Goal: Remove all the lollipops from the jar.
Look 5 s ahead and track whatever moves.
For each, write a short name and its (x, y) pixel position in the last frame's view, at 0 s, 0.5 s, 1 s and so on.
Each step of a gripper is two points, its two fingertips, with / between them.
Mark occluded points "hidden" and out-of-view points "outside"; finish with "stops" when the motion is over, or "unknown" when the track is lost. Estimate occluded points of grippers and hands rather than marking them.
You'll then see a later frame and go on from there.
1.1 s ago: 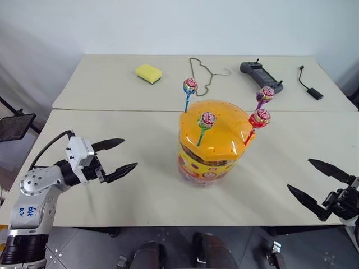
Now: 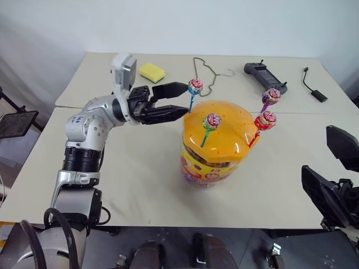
blue lollipop: (195, 94) (163, 115) (123, 141) (90, 167) (86, 178) (85, 178) hidden hidden (84, 178) (88, 177) (85, 178)
green lollipop: (211, 127) (213, 128) (216, 128) (217, 129) (214, 129) (214, 128) (215, 126) (208, 110) (153, 71) (120, 172) (139, 178)
red lollipop: (264, 127) (266, 127) (269, 128) (270, 128) (267, 128) (267, 127) (267, 126) (272, 127) (269, 126) (271, 127) (264, 127)
left gripper: (189, 87)/(189, 110) (162, 110)/(164, 126) (125, 139)/(126, 147) (93, 161)/(96, 164) (112, 138)/(118, 150) (176, 111)/(171, 131) (213, 121)/(208, 138) (210, 121)/(209, 126) (160, 82)/(161, 85) (118, 173)/(120, 178) (127, 143)/(133, 158)
right gripper: (327, 126)/(303, 165) (306, 143)/(290, 186) (284, 160)/(281, 206) (270, 170)/(274, 217) (304, 156)/(296, 195) (345, 153)/(324, 188) (341, 158)/(317, 194) (329, 157)/(307, 196) (290, 163)/(285, 212) (267, 166)/(269, 208) (279, 126)/(270, 157)

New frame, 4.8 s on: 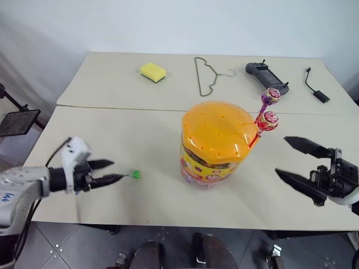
green lollipop: (129, 175) (155, 182) (160, 183) stops
purple lollipop: (268, 103) (268, 103) (266, 102) (308, 71) (314, 134) (300, 164) hidden hidden (284, 160) stops
red lollipop: (264, 127) (264, 127) (264, 127) (268, 126) (265, 125) (263, 124) (264, 124) (281, 120) (320, 109) (316, 158) (303, 178)
left gripper: (115, 163)/(125, 176) (144, 113)/(145, 131) (153, 106)/(151, 125) (154, 102)/(149, 121) (157, 131)/(151, 158) (153, 128)/(150, 156) (147, 121)/(143, 143) (150, 122)/(146, 144) (162, 133)/(157, 161) (162, 141)/(159, 168) (131, 140)/(138, 158)
right gripper: (283, 138)/(275, 169) (273, 107)/(263, 137) (256, 105)/(251, 120) (290, 74)/(287, 79) (308, 136)/(303, 140) (305, 136)/(295, 148) (266, 130)/(260, 150) (267, 125)/(264, 139) (312, 117)/(309, 122) (324, 156)/(317, 162) (288, 144)/(280, 168)

